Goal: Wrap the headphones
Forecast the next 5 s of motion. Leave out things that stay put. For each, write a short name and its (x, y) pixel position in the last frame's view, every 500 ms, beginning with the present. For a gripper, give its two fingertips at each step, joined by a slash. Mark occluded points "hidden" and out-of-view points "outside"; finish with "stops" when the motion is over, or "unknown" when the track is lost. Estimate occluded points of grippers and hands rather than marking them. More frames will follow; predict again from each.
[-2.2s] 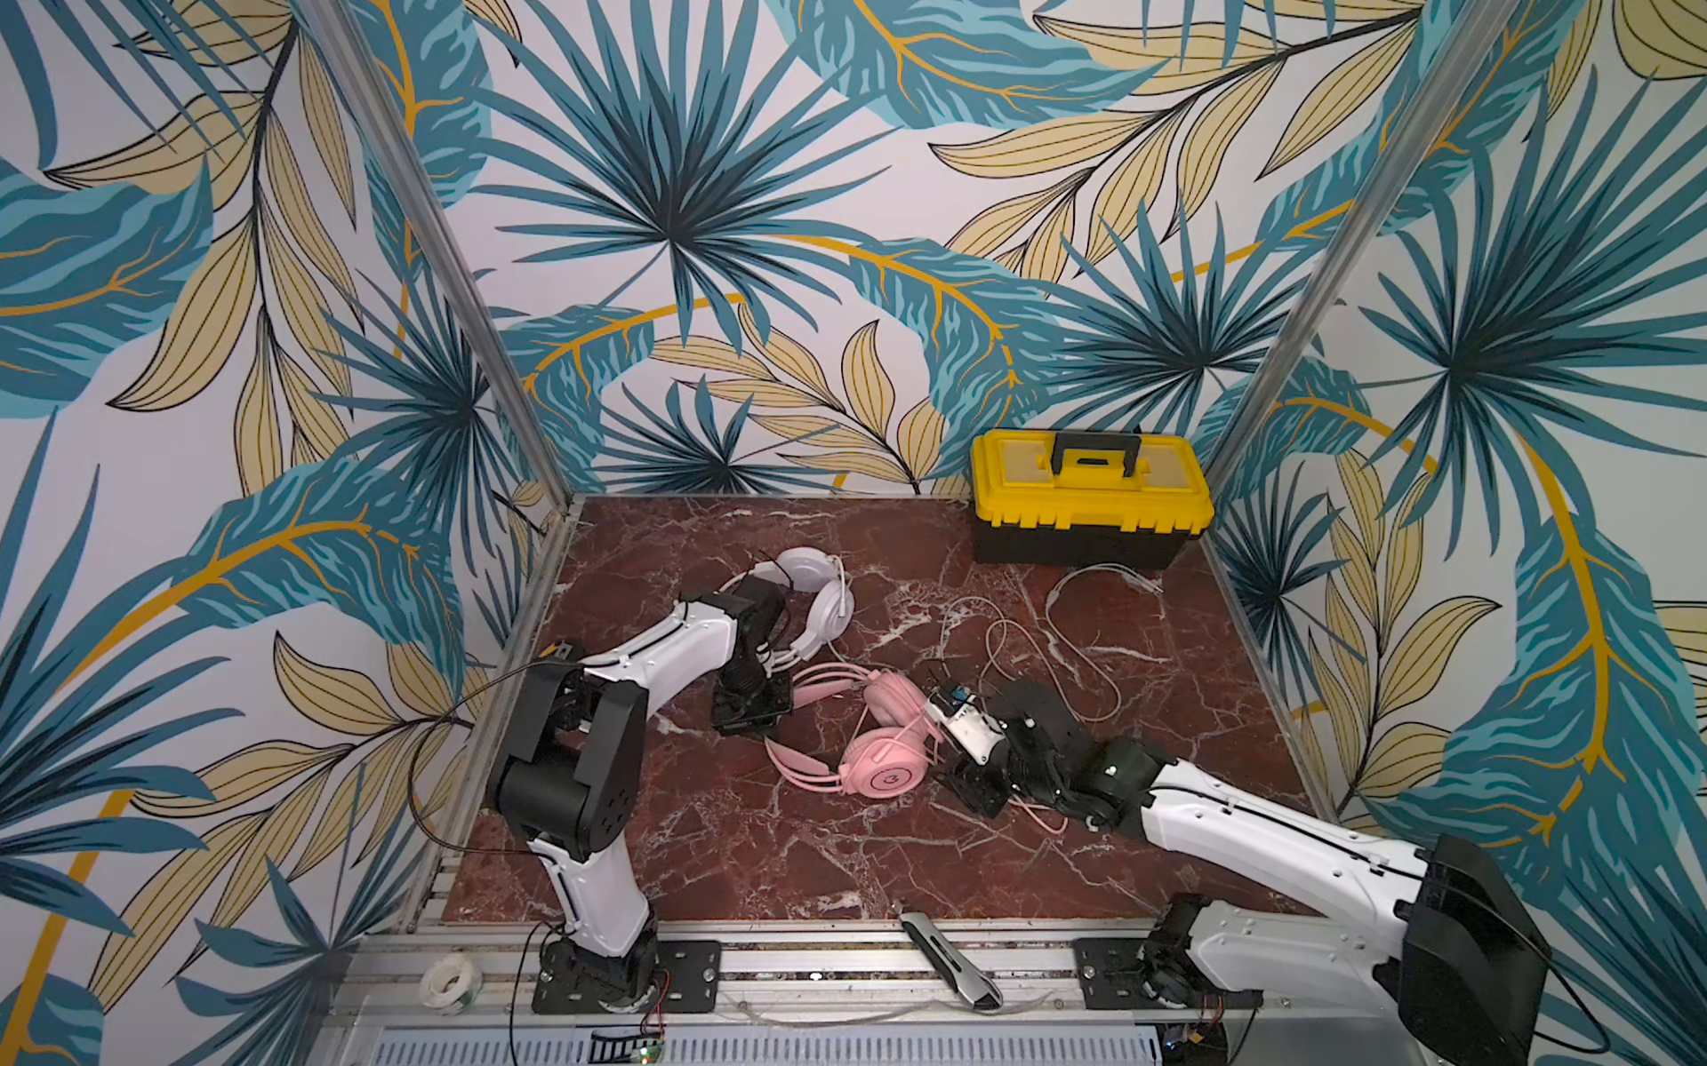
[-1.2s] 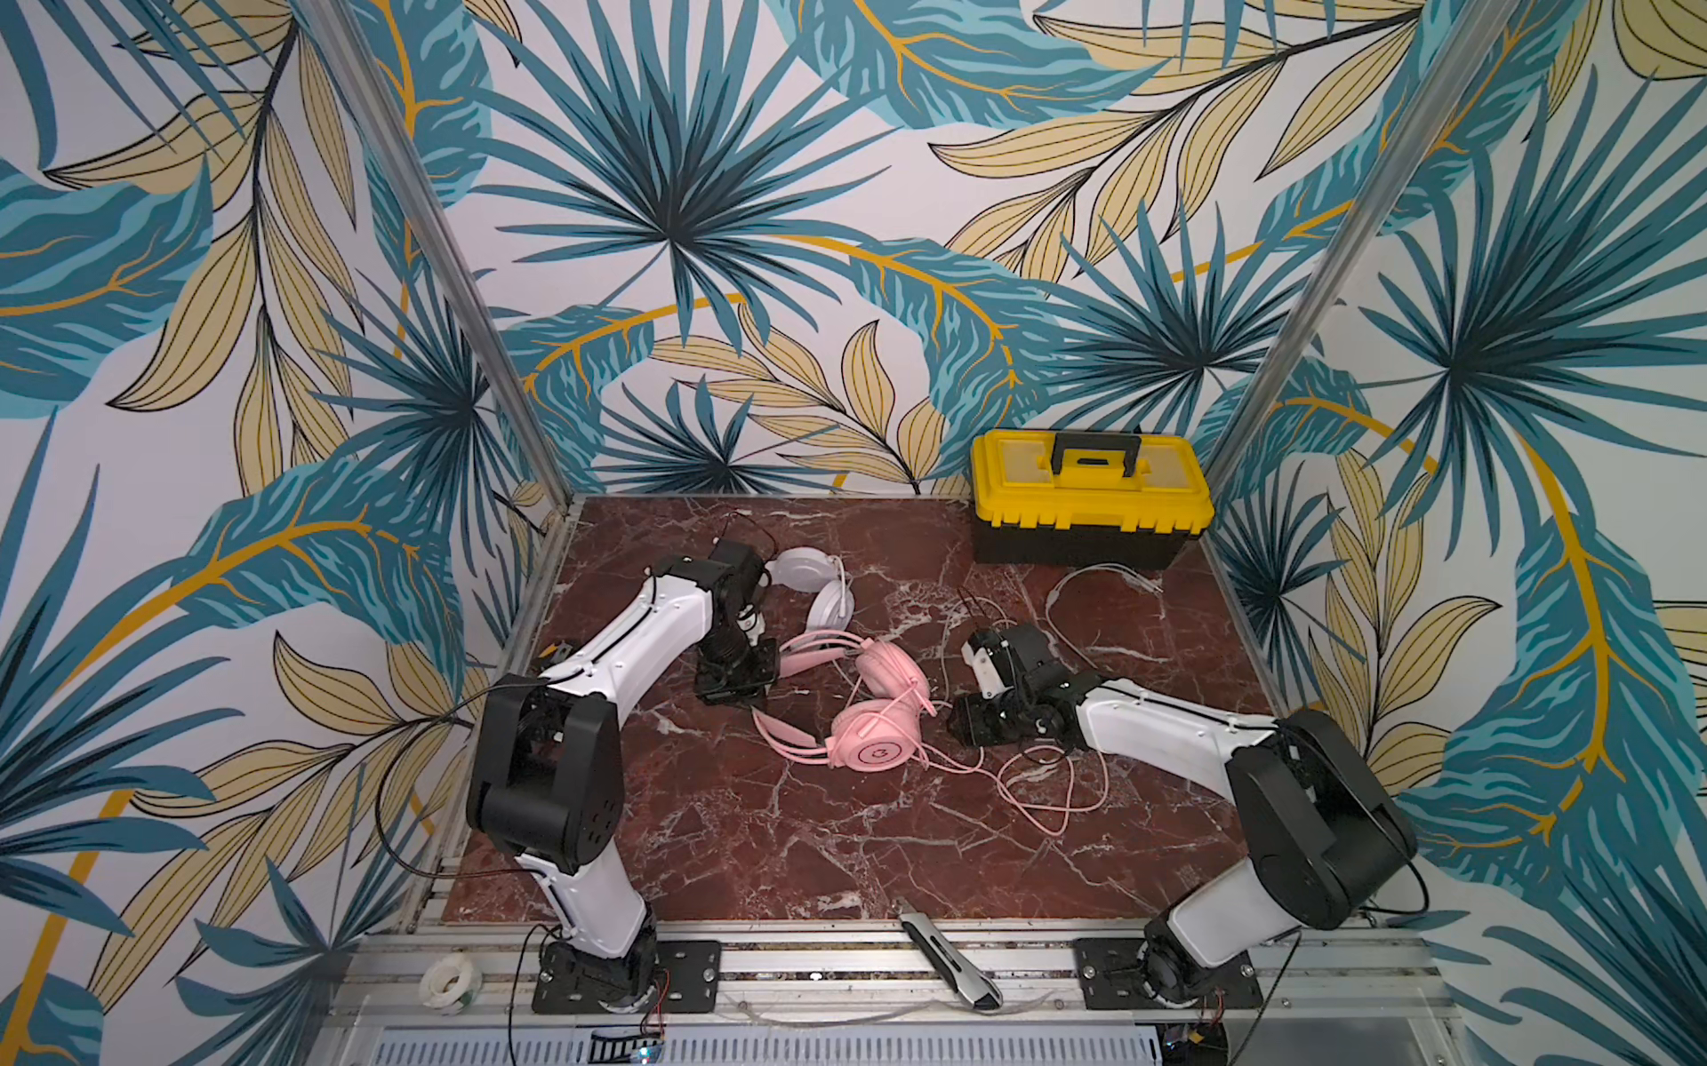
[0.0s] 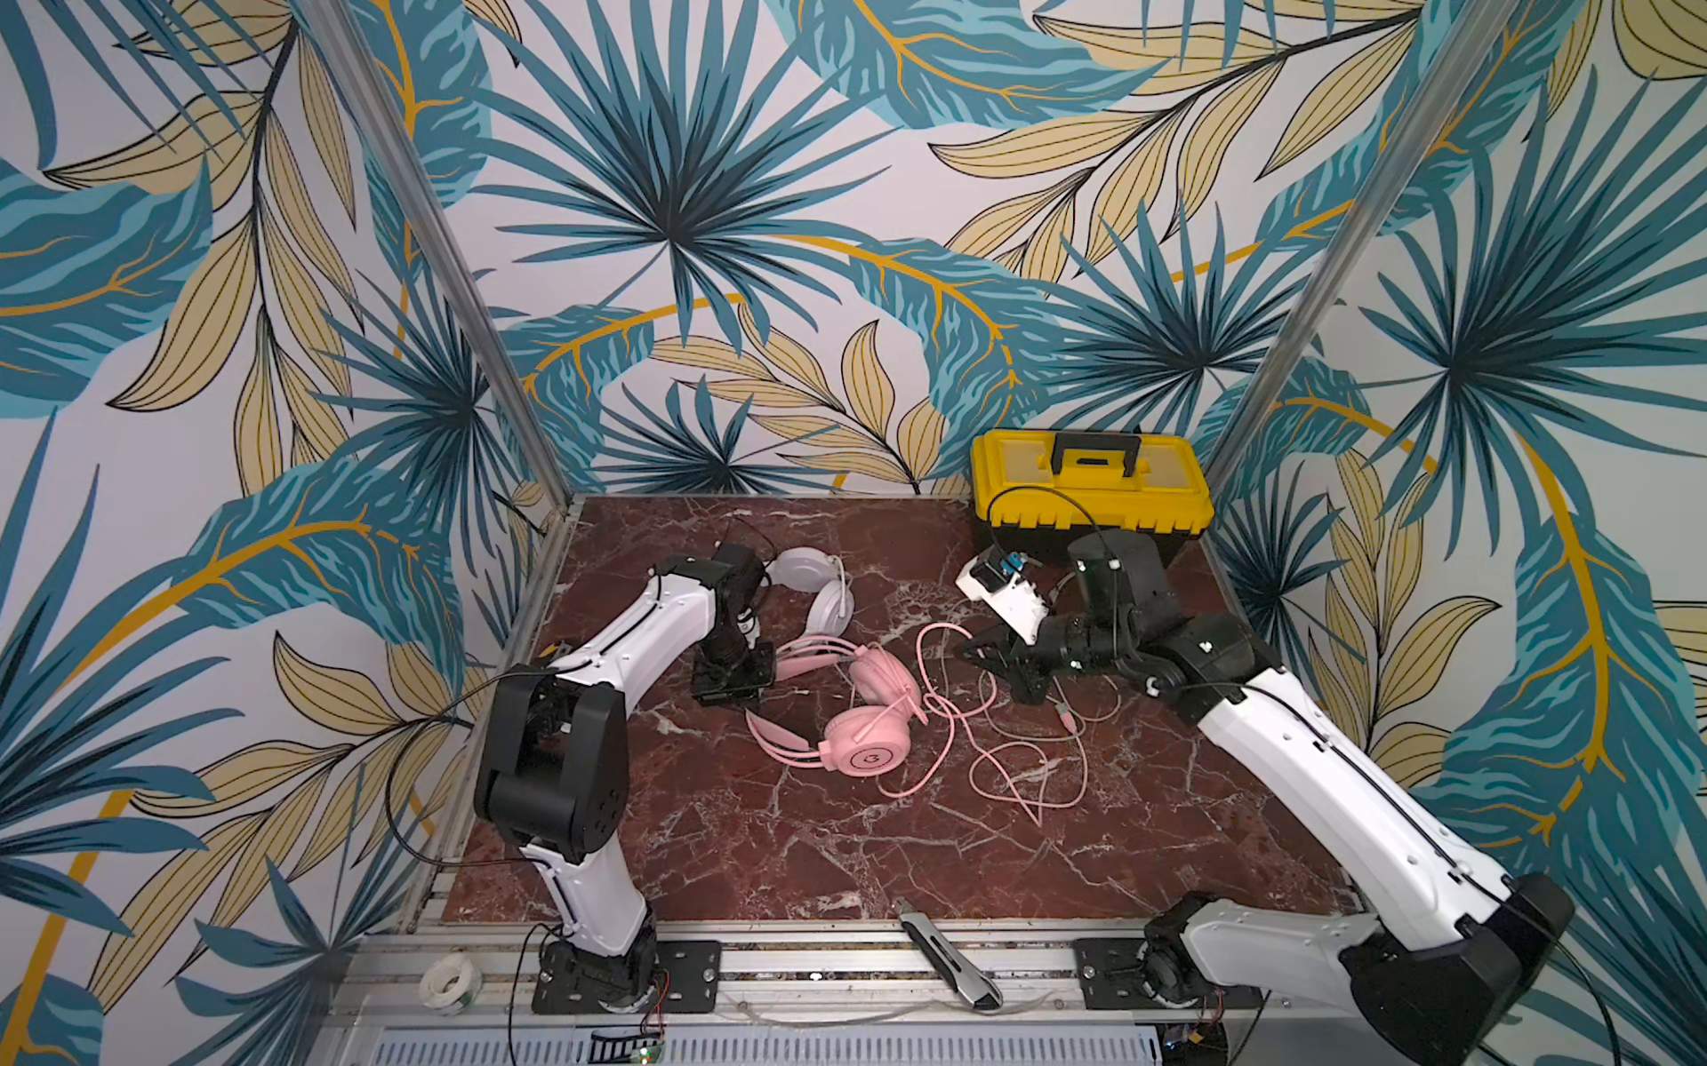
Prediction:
pink wired headphones: (843, 709) (855, 704) (867, 700) (877, 682) (837, 627) (832, 607) (852, 601) (854, 612) (853, 616) (851, 586) (847, 548)
left gripper: (744, 701)/(760, 690) (759, 695)/(775, 685) (773, 690)/(789, 679) (781, 674)/(797, 664) (741, 640)/(752, 627) (735, 628)/(744, 615) (754, 620)/(760, 607) (757, 629)/(763, 616) (757, 632)/(763, 618) (755, 606)/(761, 593) (755, 580)/(758, 567)
right gripper: (963, 648)/(965, 656) (942, 625)/(944, 633) (921, 603)/(923, 611) (936, 624)/(939, 632) (1024, 675)/(1029, 681) (1019, 669)/(1022, 677) (943, 646)/(944, 654) (924, 634)/(924, 642) (919, 640)/(919, 648) (885, 674)/(888, 682) (880, 693)/(880, 701)

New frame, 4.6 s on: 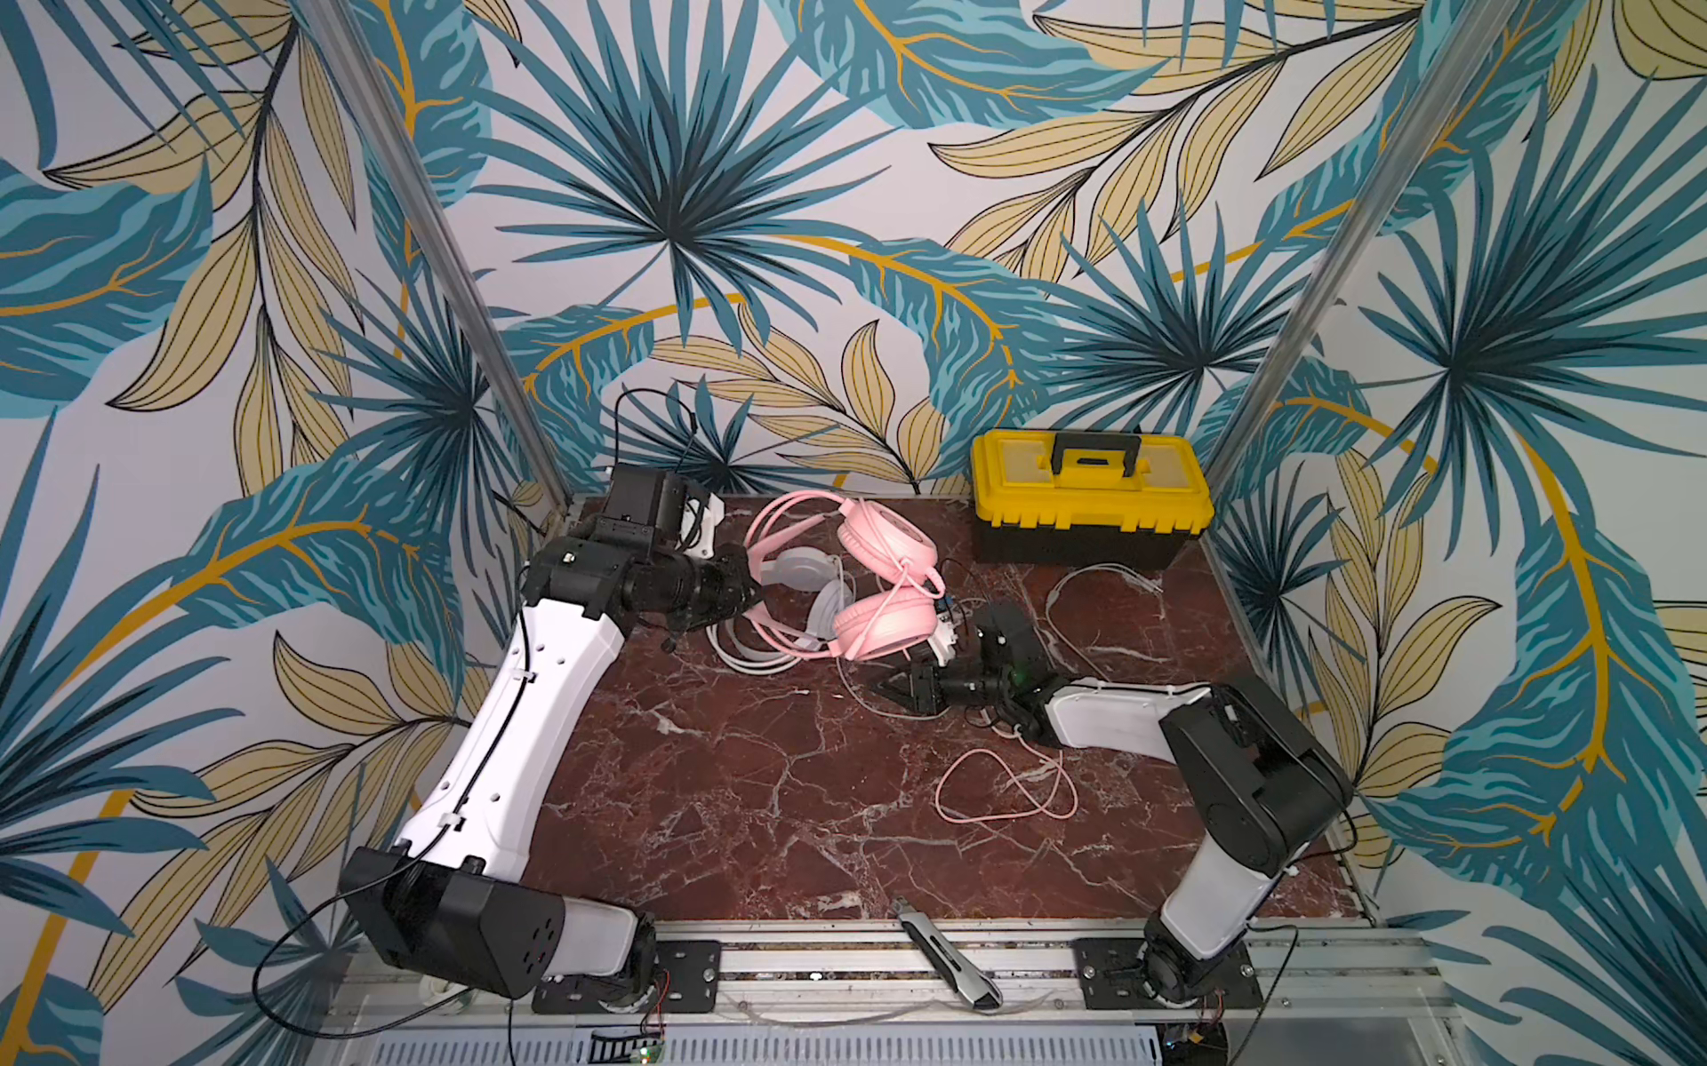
pink wired headphones: (851, 578) (845, 541) (829, 541) (859, 586) (888, 616) (898, 644) (909, 680) (909, 695) (906, 700) (901, 698) (898, 669)
left gripper: (755, 600)/(760, 586) (755, 576)/(757, 562) (744, 578)/(747, 565) (773, 621)/(784, 610) (806, 637)/(819, 626) (813, 644)/(826, 633) (820, 654)/(833, 643) (823, 659)/(836, 648) (820, 662)/(832, 651) (814, 664)/(824, 653) (813, 650)/(821, 637)
right gripper: (878, 682)/(880, 690) (880, 696)/(880, 704) (886, 709)/(888, 717) (893, 728)/(896, 736) (907, 704)/(912, 712) (933, 692)/(938, 700) (934, 667)/(939, 675) (934, 632)/(939, 640) (942, 633)/(947, 641) (955, 658)/(960, 666) (954, 671)/(957, 679)

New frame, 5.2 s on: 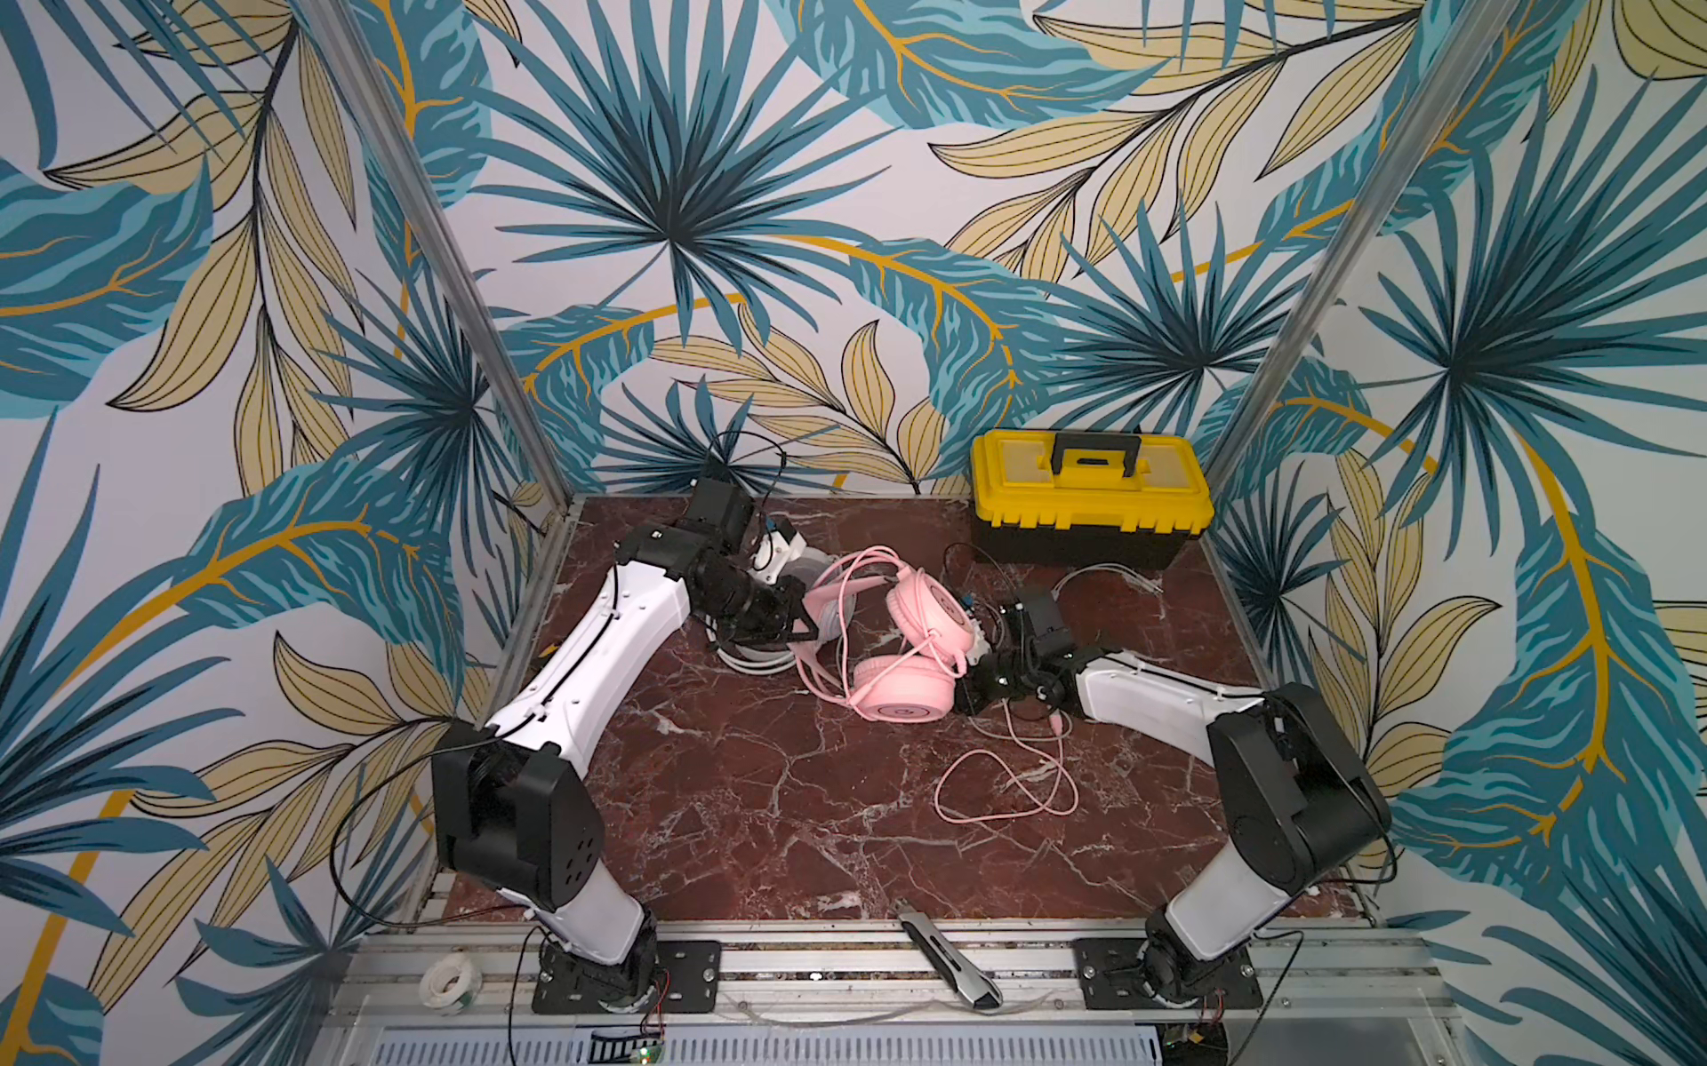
pink wired headphones: (891, 642) (893, 605) (891, 578) (885, 548) (866, 530) (847, 535) (848, 565) (872, 601) (905, 642) (920, 682) (921, 703)
left gripper: (808, 640)/(816, 626) (811, 618)/(816, 605) (809, 599)/(813, 586) (806, 578)/(808, 565) (787, 570)/(788, 557) (763, 576)/(767, 563) (763, 600)/(770, 588) (788, 626)/(800, 616) (823, 638)/(837, 627) (843, 649)/(857, 639) (848, 660)/(861, 649)
right gripper: (942, 690)/(944, 698) (918, 685)/(920, 693) (885, 691)/(888, 699) (859, 702)/(862, 710) (875, 718)/(878, 726) (906, 724)/(909, 732) (929, 727)/(932, 735) (930, 720)/(936, 728) (956, 706)/(961, 714) (967, 684)/(972, 692) (978, 664)/(983, 672)

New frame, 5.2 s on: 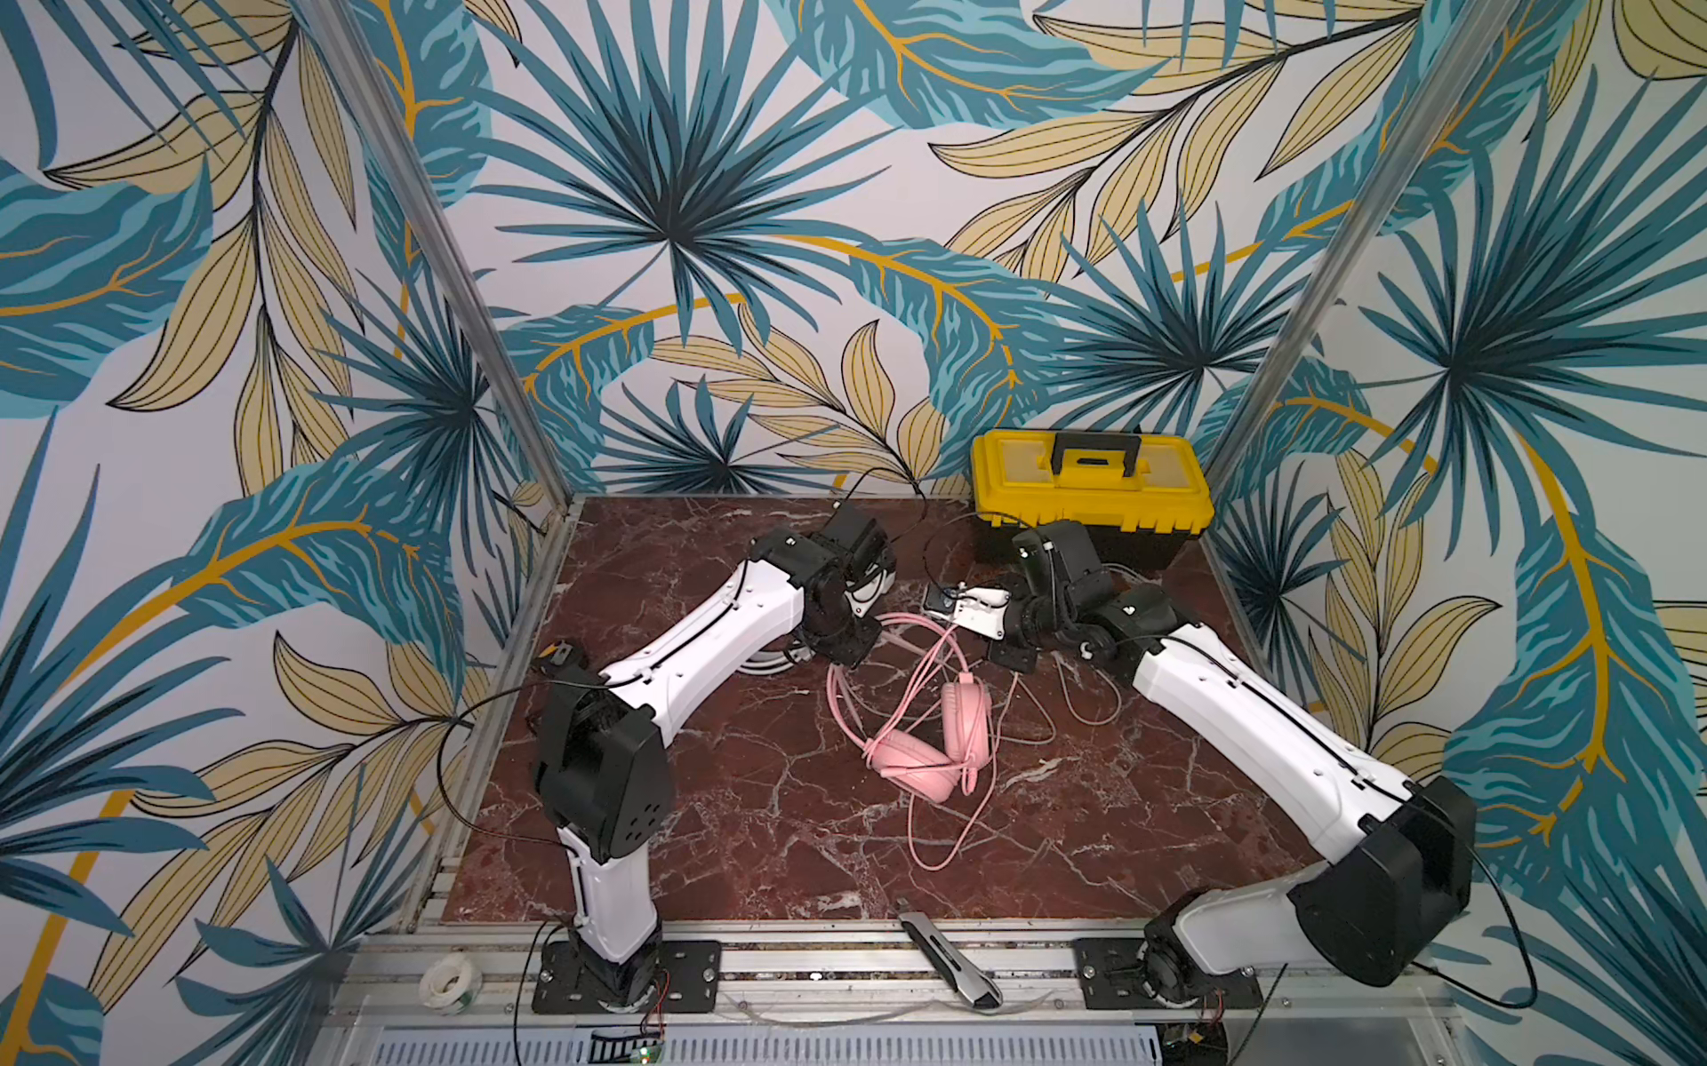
pink wired headphones: (918, 712) (909, 706) (909, 697) (924, 661) (938, 619) (936, 581) (911, 550) (874, 530) (868, 545) (888, 580) (900, 606)
left gripper: (845, 664)/(859, 653) (834, 661)/(848, 650) (828, 656)/(839, 646) (839, 635)/(846, 622) (852, 610)/(856, 597) (847, 581)/(849, 568) (822, 568)/(825, 554) (790, 568)/(793, 554) (787, 582)/(793, 570) (810, 611)/(820, 600) (823, 626)/(835, 615)
right gripper: (984, 653)/(990, 661) (976, 666)/(982, 674) (979, 666)/(982, 674) (969, 672)/(972, 680) (931, 683)/(934, 691) (892, 697)/(895, 705) (905, 710)/(908, 718) (930, 718)/(932, 725) (939, 721)/(942, 729) (933, 718)/(937, 726) (927, 711)/(932, 719)

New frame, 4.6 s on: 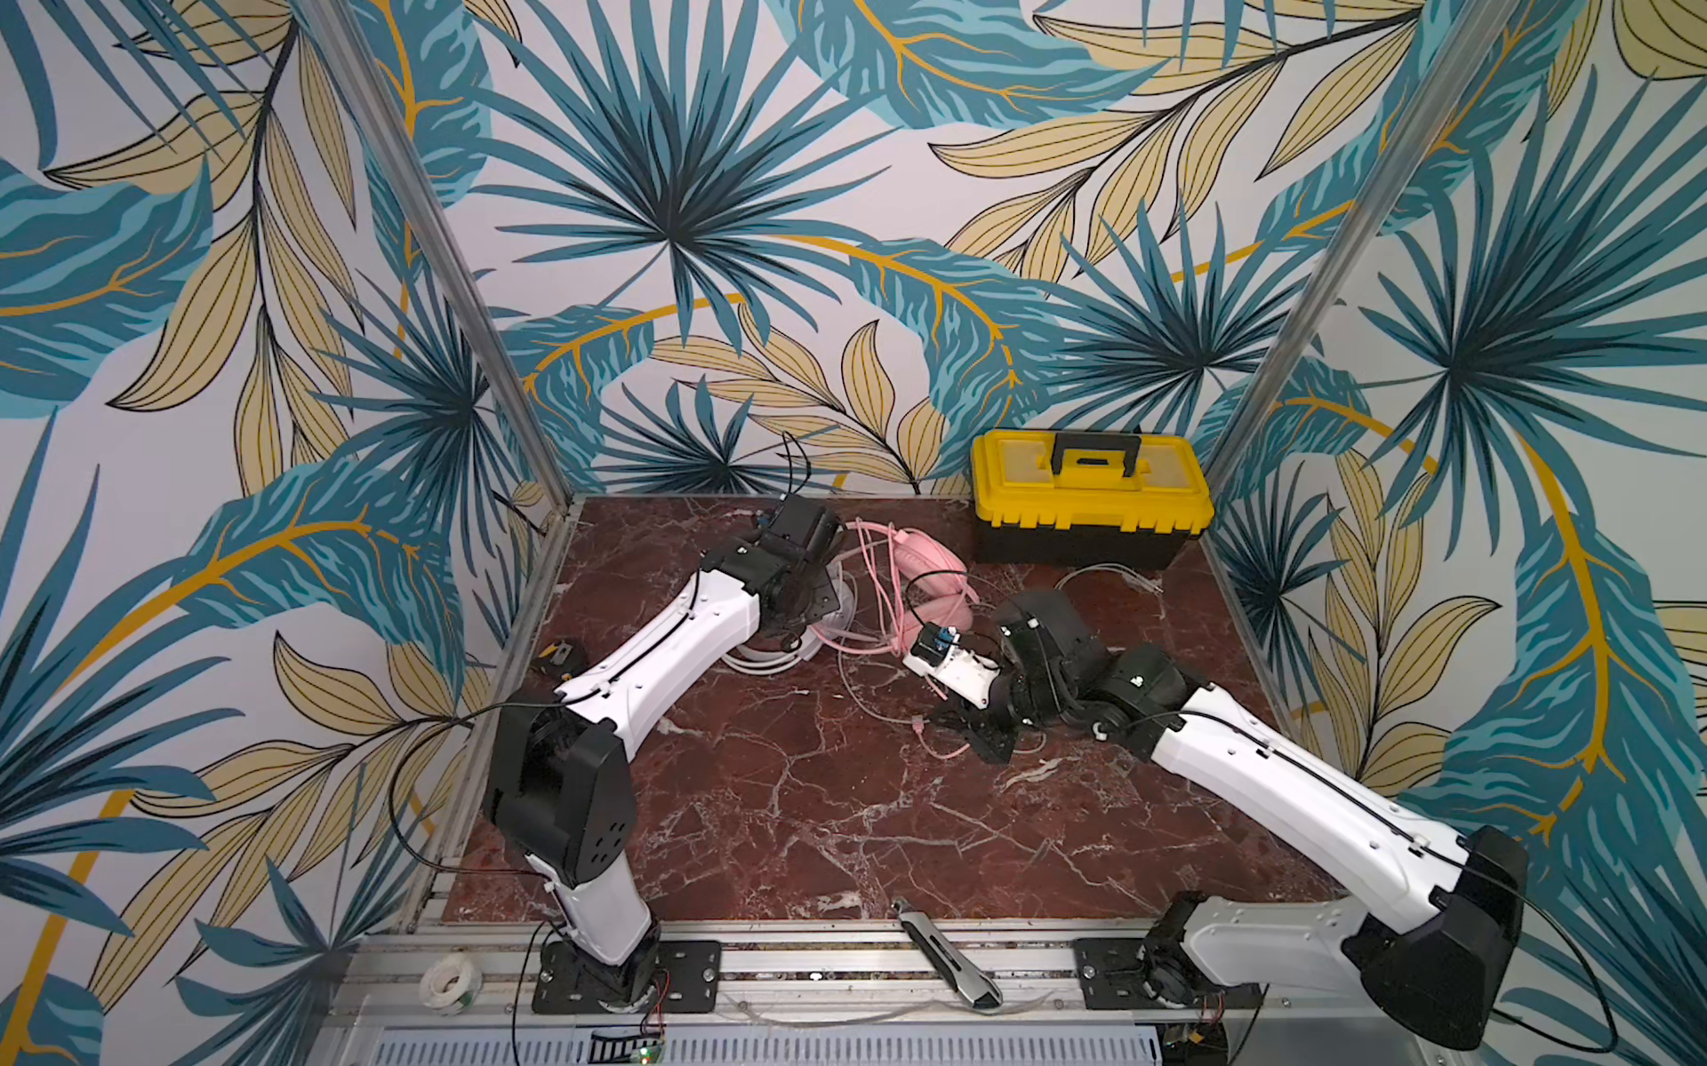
pink wired headphones: (893, 589) (902, 612) (912, 642) (927, 679) (938, 702) (935, 717) (928, 718) (923, 712) (928, 684) (936, 652) (936, 631)
left gripper: (816, 618)/(827, 608) (826, 628)/(838, 618) (835, 640)/(849, 629) (847, 651)/(860, 640) (857, 658)/(871, 647) (856, 667)/(869, 657) (848, 670)/(861, 660) (841, 669)/(854, 658) (845, 659)/(853, 646) (848, 646)/(856, 632) (851, 635)/(858, 622)
right gripper: (931, 717)/(936, 725) (926, 709)/(931, 717) (936, 704)/(941, 712) (959, 700)/(964, 708) (970, 689)/(975, 697) (984, 668)/(990, 676) (988, 663)/(994, 671) (987, 666)/(992, 674) (994, 684)/(997, 692) (972, 722)/(975, 730) (972, 735)/(975, 743)

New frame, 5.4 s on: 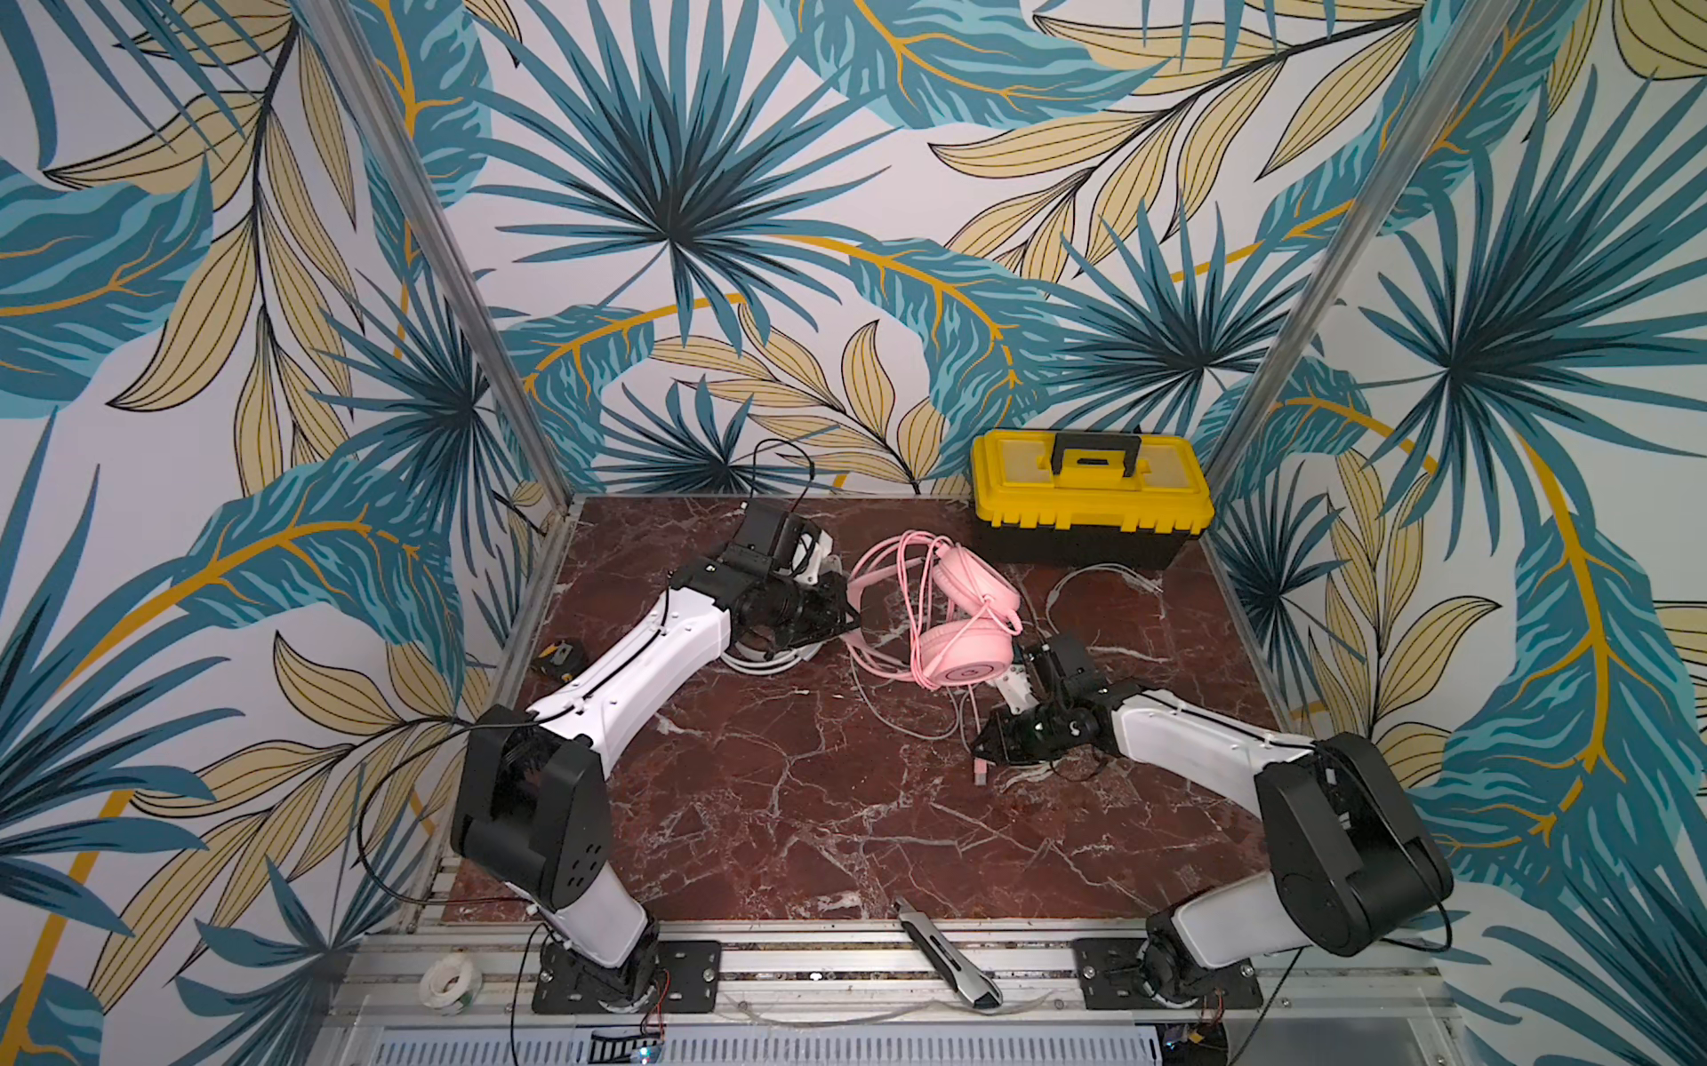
pink wired headphones: (936, 613) (934, 613) (918, 593) (910, 588) (912, 599) (912, 622) (915, 640) (919, 655) (922, 664) (928, 671) (930, 678)
left gripper: (853, 626)/(859, 613) (851, 629)/(856, 616) (838, 624)/(843, 611) (827, 627)/(835, 614) (827, 634)/(835, 621) (827, 648)/(837, 637) (830, 659)/(842, 648) (834, 665)/(847, 654) stops
right gripper: (974, 744)/(976, 752) (971, 746)/(974, 754) (969, 748)/(972, 756) (962, 766)/(967, 774) (958, 763)/(964, 771) (962, 769)/(967, 777) (946, 755)/(951, 763) (928, 740)/(934, 747) (922, 732)/(929, 737) (927, 715)/(936, 721) (924, 697)/(932, 702)

